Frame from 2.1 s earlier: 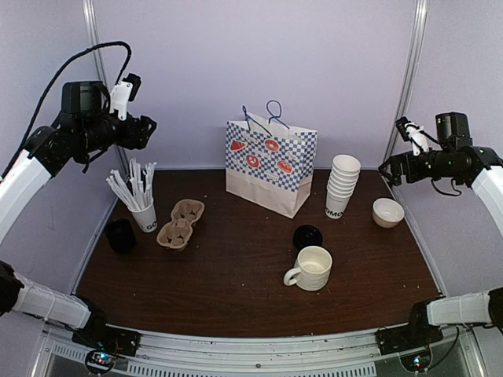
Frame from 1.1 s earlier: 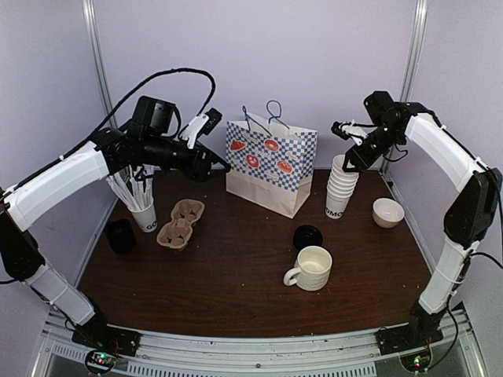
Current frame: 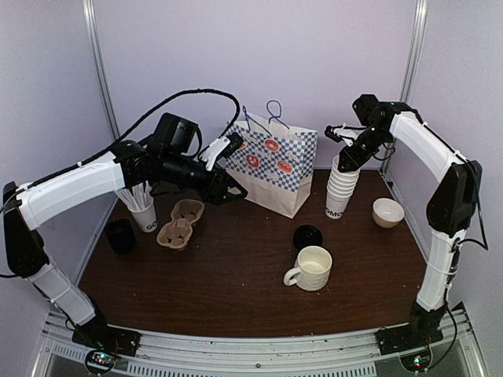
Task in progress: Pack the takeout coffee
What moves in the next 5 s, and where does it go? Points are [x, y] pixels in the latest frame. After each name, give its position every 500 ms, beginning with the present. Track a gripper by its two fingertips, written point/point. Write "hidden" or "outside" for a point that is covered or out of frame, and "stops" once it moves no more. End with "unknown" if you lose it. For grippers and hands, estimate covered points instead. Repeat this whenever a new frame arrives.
white paper cup: [343, 175] [346, 175] [347, 168] [346, 169] [347, 165] [350, 160] [345, 160] [286, 228] [243, 269] [242, 278] [242, 280]
robot's left gripper: [236, 185]/[246, 195] [238, 186]/[248, 196] [239, 188]/[249, 198] [242, 193]/[252, 202] [246, 196]/[256, 205] [247, 197]/[258, 207] [239, 181]/[252, 192] [187, 152]/[207, 161] [175, 154]/[196, 162] [174, 155]/[195, 165] [178, 156]/[200, 168]
robot's right gripper: [340, 170]/[344, 167] [342, 171]/[342, 171] [346, 161]/[346, 161] [342, 163]/[342, 163] [341, 167]/[341, 167] [344, 161]/[344, 161] [362, 143]/[362, 143] [290, 233]/[290, 233] [244, 277]/[244, 277] [241, 285]/[241, 285] [248, 297]/[244, 285]

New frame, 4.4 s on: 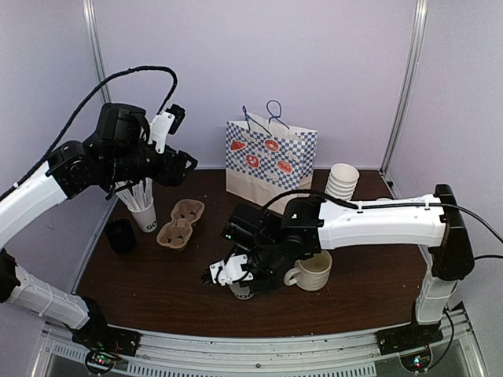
black plastic cup lid: hidden hidden [307, 236] [307, 236] [307, 236] [307, 236] [307, 236] [307, 236] [306, 235] [300, 223] [294, 203]
robot's left gripper: [174, 153]/[195, 163] [176, 155]/[198, 166] [192, 160]/[211, 172] [203, 165]/[220, 176] [207, 169]/[223, 180] [209, 173]/[225, 184] [210, 174]/[225, 184] [210, 174]/[226, 184] [210, 174]/[226, 184] [213, 174]/[228, 184] [240, 183]/[255, 211]
robot's right gripper: [242, 284]/[242, 284] [243, 292]/[240, 284] [270, 252]/[267, 241] [316, 220]/[318, 216] [315, 237]/[318, 230] [312, 238]/[314, 235] [313, 236]/[313, 235] [314, 229]/[318, 224] [314, 230]/[315, 228] [314, 220]/[314, 219] [292, 195]/[292, 194]

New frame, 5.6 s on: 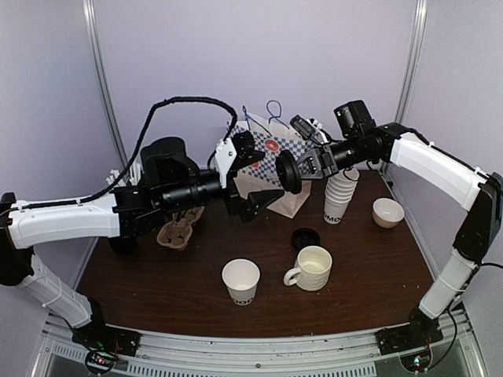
black plastic cup lid: [288, 172] [288, 171] [288, 171] [289, 171] [276, 187] [239, 227] [243, 261] [242, 269] [242, 272] stops
robot's left gripper: [263, 155]/[283, 192] [274, 155]/[292, 189] [276, 155]/[294, 187] [278, 158]/[294, 186] [266, 170]/[278, 199] [232, 218]/[237, 245] [237, 248]/[240, 274] [238, 253]/[241, 279] [238, 258]/[241, 284] [237, 258]/[240, 284] [240, 258]/[242, 289]
robot's right gripper: [286, 176]/[286, 176] [285, 176]/[285, 176] [284, 176]/[284, 176] [285, 175]/[284, 176] [314, 175]/[314, 176] [330, 202]/[333, 197] [330, 206]/[335, 201] [330, 208]/[335, 203] stops

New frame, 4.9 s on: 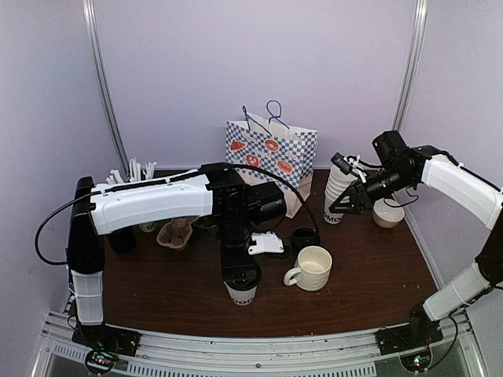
robot's left gripper: [240, 259]/[242, 287] [236, 250]/[238, 284] [203, 219]/[222, 248] [185, 254]/[209, 269] [198, 263]/[220, 274] [197, 265]/[219, 275] [193, 249]/[214, 256] [205, 266]/[217, 265] [213, 267]/[223, 265] stops
robot's right gripper: [330, 210]/[335, 205] [330, 210]/[335, 205] [301, 241]/[301, 227] [266, 276]/[263, 261] [259, 276]/[258, 263] [257, 275]/[256, 262] [269, 249]/[271, 240] [260, 259]/[262, 257] [259, 266]/[261, 265] [258, 269]/[260, 268] [257, 273]/[260, 273]

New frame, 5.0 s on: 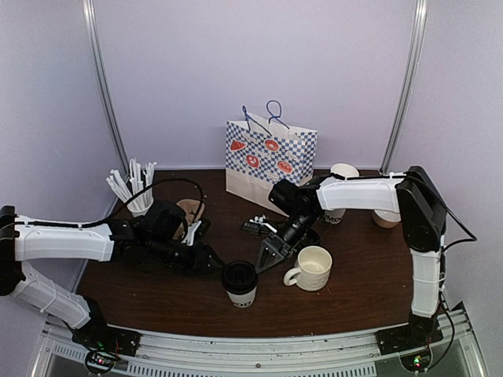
robot's left gripper: [215, 270]/[225, 268] [216, 270]/[225, 269] [203, 259]/[218, 259] [220, 261]/[236, 264] [224, 267]/[236, 269] [225, 267]/[237, 268] [225, 268]/[237, 269] [227, 269]/[239, 269] [225, 268]/[236, 269] [218, 258]/[232, 261] [208, 257]/[222, 260]
robot's right gripper: [257, 273]/[260, 273] [258, 275]/[262, 274] [258, 262]/[263, 256] [268, 263]/[268, 258] [257, 295]/[257, 295] [252, 292]/[251, 289] [249, 296]/[248, 292] [248, 294]/[248, 294] [242, 293]/[242, 293] [251, 286]/[249, 278] [259, 291]/[256, 268]

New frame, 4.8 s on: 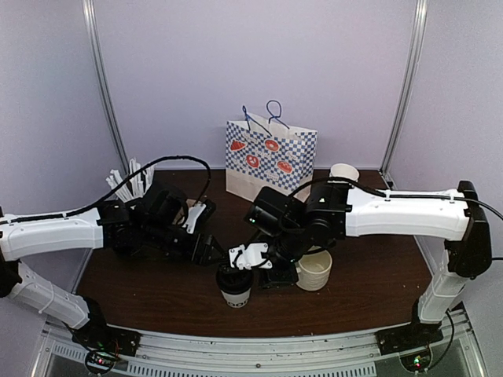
robot's left gripper: [210, 253]/[226, 257] [198, 269]/[210, 269] [205, 269]/[217, 267] [211, 272]/[220, 270] [211, 276]/[219, 274] [210, 270]/[219, 269] [210, 266]/[219, 266] stops
robot's right gripper: [259, 290]/[256, 270] [244, 292]/[241, 267] [239, 290]/[237, 265] [236, 285]/[235, 260] [233, 296]/[230, 269] [236, 290]/[233, 264] [252, 296]/[247, 269] [251, 297]/[248, 269] [250, 293]/[249, 259] [238, 290]/[238, 259] [239, 289]/[239, 262]

